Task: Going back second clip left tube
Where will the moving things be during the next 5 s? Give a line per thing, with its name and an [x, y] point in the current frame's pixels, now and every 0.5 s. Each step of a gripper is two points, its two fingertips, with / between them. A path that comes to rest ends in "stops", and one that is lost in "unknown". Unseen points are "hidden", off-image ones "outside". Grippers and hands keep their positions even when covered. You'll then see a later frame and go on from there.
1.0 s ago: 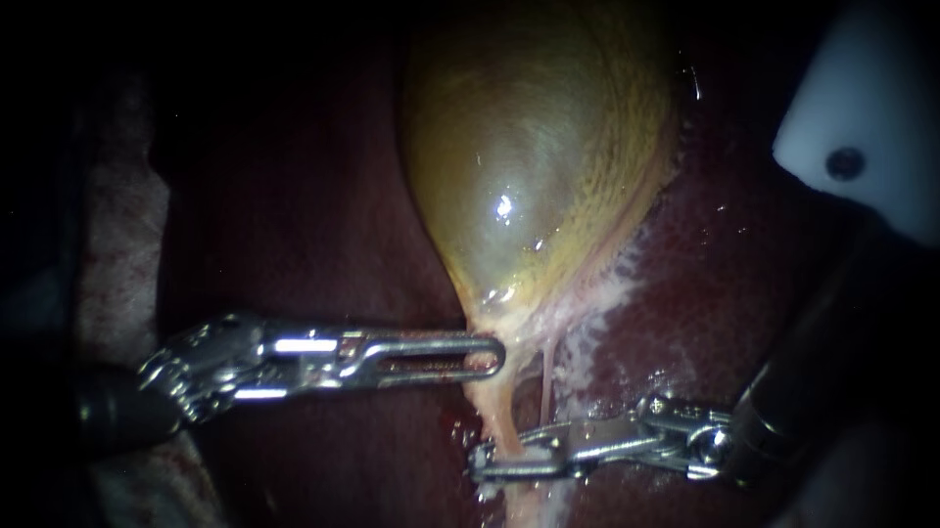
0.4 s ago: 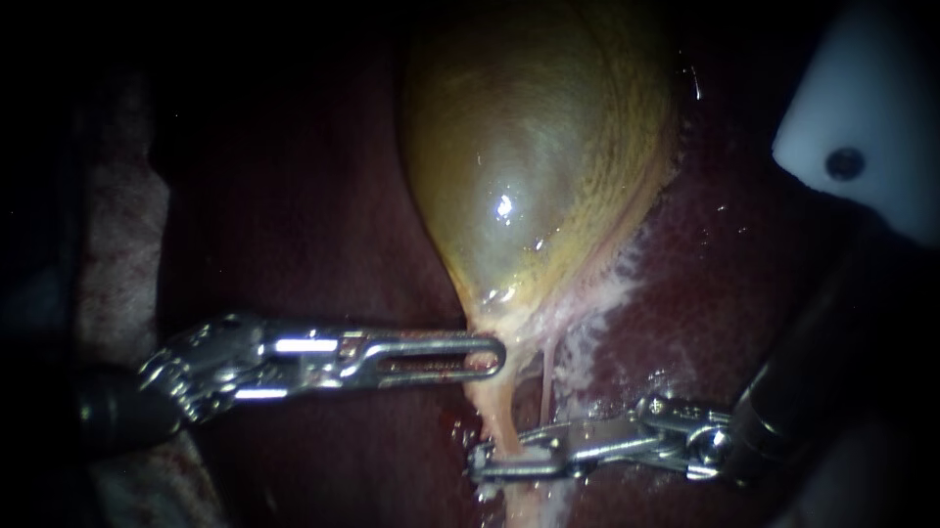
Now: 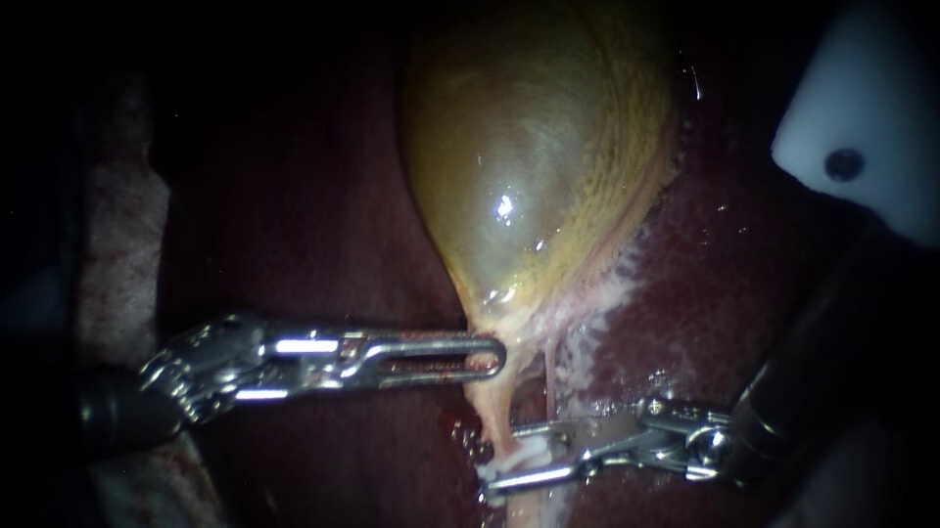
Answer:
left gripper: [505, 351]/[504, 358] [505, 352]/[504, 359] [507, 352]/[505, 359] [507, 353]/[506, 360] [508, 353]/[506, 360] [508, 353]/[507, 361] [508, 353]/[507, 361] [508, 354]/[507, 361] [508, 356]/[507, 363] [514, 356]/[513, 364] [525, 356]/[523, 364]
right gripper: [477, 439]/[485, 491] [476, 437]/[486, 497] [460, 434]/[470, 497] [467, 430]/[476, 494] [474, 426]/[482, 491] [488, 417]/[493, 483] [524, 406]/[529, 473] [567, 397]/[575, 467] [610, 368]/[618, 444] [630, 354]/[636, 433] [634, 350]/[638, 430]

